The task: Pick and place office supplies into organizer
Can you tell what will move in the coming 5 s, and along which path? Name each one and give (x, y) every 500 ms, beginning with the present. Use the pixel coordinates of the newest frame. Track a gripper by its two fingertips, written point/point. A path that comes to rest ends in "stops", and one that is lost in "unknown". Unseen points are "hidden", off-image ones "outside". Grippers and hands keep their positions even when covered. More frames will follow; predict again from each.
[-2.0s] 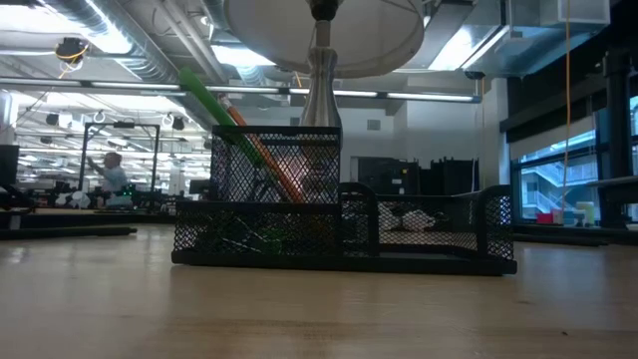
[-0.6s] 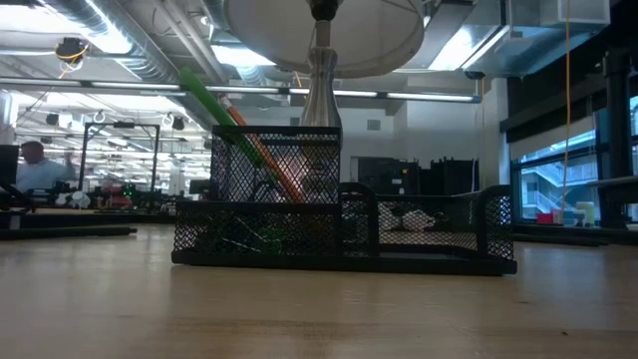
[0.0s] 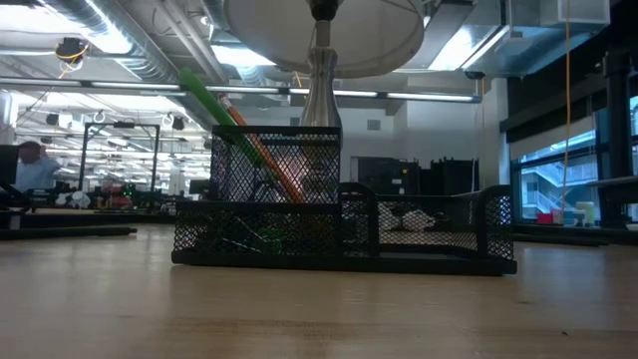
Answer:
black marker pen: hidden hidden hidden hidden hidden hidden hidden hidden hidden (280, 57) (303, 111)
robot's right gripper: outside outside outside outside outside outside outside outside outside outside (326, 53)/(326, 56)

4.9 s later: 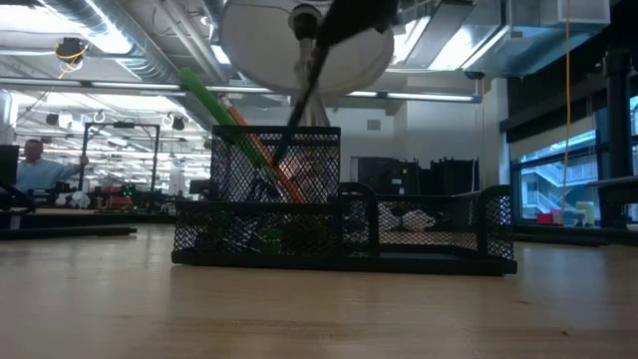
black marker pen: (301, 105) (310, 137) (320, 175) (315, 176) (297, 176) stops
robot's left gripper: outside outside outside outside outside outside outside outside (223, 18)/(225, 5) (168, 77)/(167, 75) (150, 145)/(146, 149)
robot's right gripper: (321, 42)/(321, 45) (327, 75)/(327, 78) (336, 110)/(335, 113) (335, 107)/(334, 114) (336, 78)/(334, 89) (414, 74)/(405, 92) (487, 36)/(471, 60) (529, 72)/(515, 93) (537, 85)/(521, 104) (532, 85)/(514, 103) (502, 98)/(491, 114)

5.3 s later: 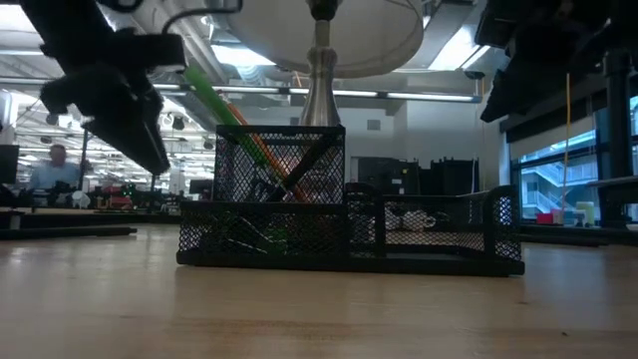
black binder clip: hidden hidden hidden hidden hidden hidden (218, 221) (198, 176) (159, 85) (148, 23) (134, 12)
robot's left gripper: (170, 175)/(164, 179) (207, 190)/(199, 196) (228, 204)/(217, 212) (234, 237)/(222, 247) (239, 237)/(229, 246) (237, 238)/(234, 241) (241, 227)/(241, 227) (197, 202)/(197, 202) (179, 85)/(179, 85) outside outside
robot's right gripper: (489, 105)/(482, 119) (480, 109)/(476, 123) stops

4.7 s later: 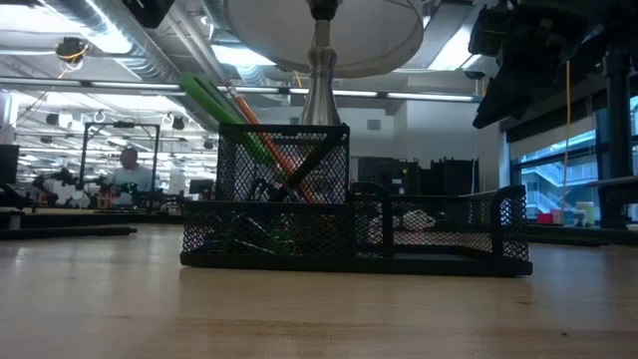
black binder clip: (148, 7) (125, 15) (214, 87) (237, 163) (242, 193) (241, 202) (241, 210) stops
robot's left gripper: outside outside (222, 81)/(221, 81) (244, 155)/(244, 155) (249, 181)/(249, 181) (247, 156)/(245, 151) (154, 84)/(142, 69) (74, 188)/(72, 186) (119, 199)/(119, 198) (141, 208)/(152, 204) (144, 211)/(152, 209)
robot's right gripper: (478, 113)/(474, 126) (478, 113)/(474, 126) (478, 113)/(474, 126) (478, 113)/(474, 126) (478, 113)/(474, 126) (478, 113)/(474, 126) (478, 113)/(474, 126) (468, 105)/(463, 117) (466, 104)/(461, 116) stops

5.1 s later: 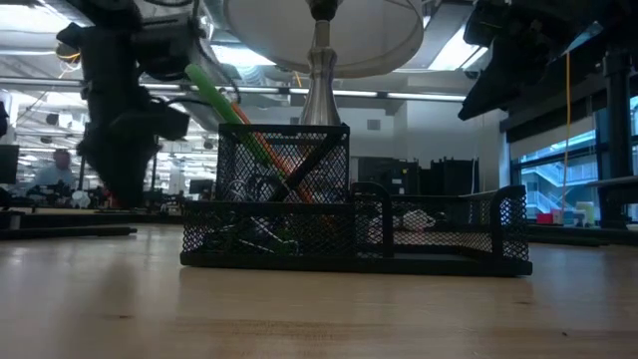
black marker pen: (66, 232) (66, 232) (66, 232) (68, 232) (69, 218) (77, 146) (85, 69) hidden hidden hidden (285, 80)
robot's left gripper: (128, 213)/(136, 212) (115, 224)/(122, 227) (112, 239)/(117, 244) (113, 243)/(115, 244) (116, 233)/(117, 233) (128, 172)/(129, 170) outside outside outside outside (288, 21)/(290, 19)
robot's right gripper: (463, 107)/(458, 117) (458, 105)/(453, 114) (458, 105)/(453, 114) (458, 105)/(453, 114) (458, 105)/(453, 114) (458, 105)/(454, 114) (460, 107)/(456, 116) (459, 94)/(455, 108) (476, 47)/(465, 71) stops

